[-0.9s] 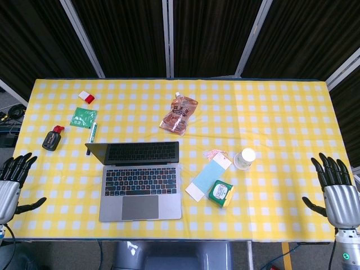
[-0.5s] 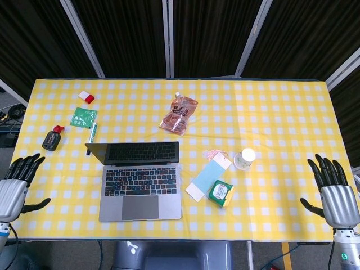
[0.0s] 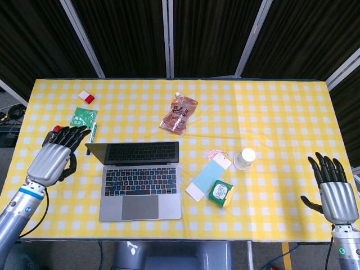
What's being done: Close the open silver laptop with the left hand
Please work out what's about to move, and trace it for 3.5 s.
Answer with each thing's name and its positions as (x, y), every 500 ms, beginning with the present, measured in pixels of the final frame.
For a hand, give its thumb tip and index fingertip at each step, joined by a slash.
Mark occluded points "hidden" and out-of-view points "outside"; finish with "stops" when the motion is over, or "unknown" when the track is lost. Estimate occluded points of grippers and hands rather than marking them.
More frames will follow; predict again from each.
silver laptop: (139, 181) (139, 181) (140, 186) (141, 194) stops
left robot hand: (73, 155)/(91, 130) (101, 151)/(120, 133) (112, 155)/(130, 144) (112, 172)/(132, 165) (121, 195)/(139, 192) (131, 201)/(146, 202) (131, 200)/(145, 200) (124, 184)/(140, 178)
right robot hand: (301, 197)/(309, 157) (304, 195)/(312, 156) (304, 195)/(312, 156) (304, 196)/(312, 156) (305, 196)/(314, 156) (307, 196)/(316, 156) (307, 196)/(317, 156) (309, 196)/(319, 156)

